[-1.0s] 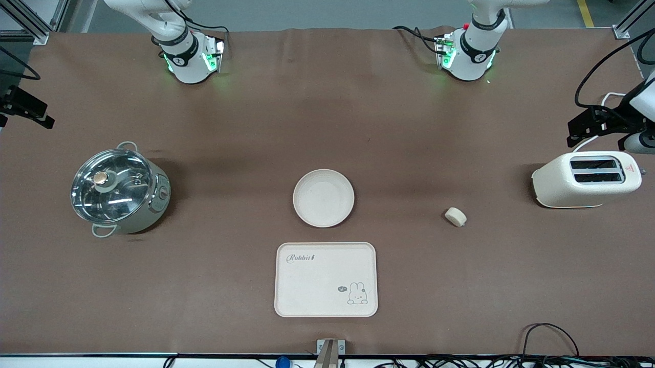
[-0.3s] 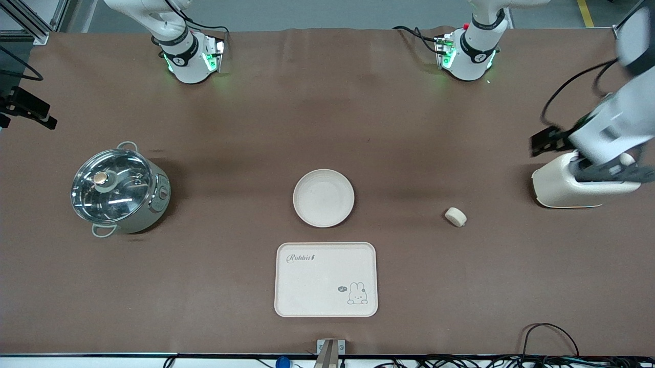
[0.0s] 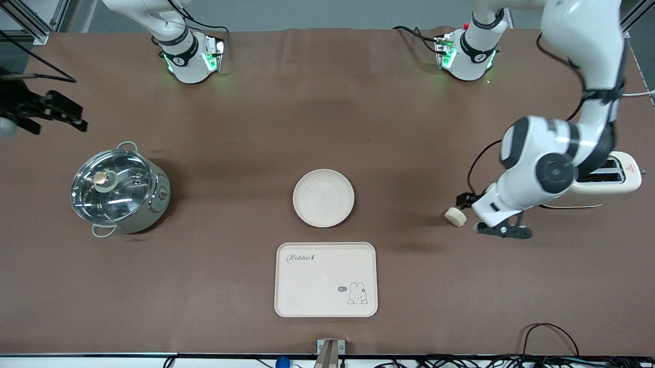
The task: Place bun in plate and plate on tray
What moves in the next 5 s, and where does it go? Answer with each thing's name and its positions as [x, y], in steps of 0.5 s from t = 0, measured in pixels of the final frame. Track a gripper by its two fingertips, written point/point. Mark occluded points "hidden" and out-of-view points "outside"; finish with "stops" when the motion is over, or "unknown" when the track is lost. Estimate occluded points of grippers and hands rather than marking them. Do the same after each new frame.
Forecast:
small white bun: [455, 217] hidden [455, 217] hidden hidden hidden [341, 202] [341, 202] [341, 202] [343, 209] [351, 215]
round cream plate: [323, 197] [323, 197] [323, 197] [323, 197] [323, 197] [323, 197] [323, 197] [323, 197] [323, 197] [328, 204] [337, 210]
robot's left gripper: [463, 205]/[495, 209] [443, 218]/[469, 222] [451, 218]/[458, 219] [400, 208]/[404, 208] [336, 195]/[339, 195] [336, 209]/[357, 205] [410, 221]/[444, 220] [510, 206]/[549, 207] [546, 154]/[590, 154] [541, 143]/[584, 143] [549, 145]/[592, 144]
robot's right gripper: [41, 130]/[84, 128] [91, 166]/[128, 162] [143, 185]/[175, 183] [197, 194]/[228, 193] [256, 195]/[284, 196] [271, 199]/[298, 200] [284, 204]/[299, 204] [293, 203]/[304, 203] [293, 204]/[301, 205] [298, 206]/[300, 206] [307, 209]/[308, 209]

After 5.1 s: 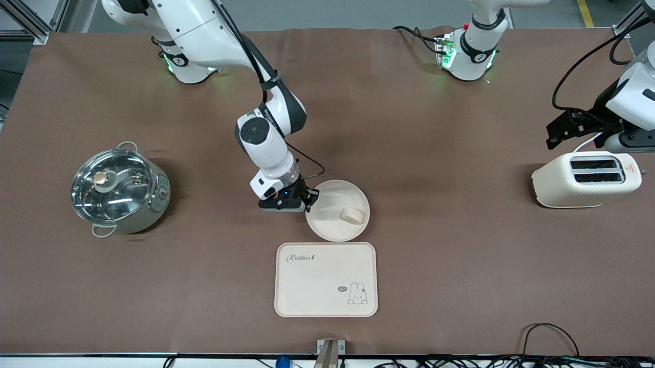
small white bun: [352, 216] [349, 238] [343, 260] [342, 272] [340, 277] stops
round cream plate: [338, 211] [334, 233] [328, 254] [326, 266] [325, 270] stops
robot's right gripper: [307, 210]/[308, 210] [302, 233]/[303, 233] [297, 252]/[298, 252] [298, 261]/[299, 261] [295, 267]/[296, 267] [289, 270]/[298, 271] [278, 262]/[299, 264] [251, 246]/[280, 249] [168, 198]/[202, 201] [92, 142]/[131, 148] [31, 111]/[73, 114]

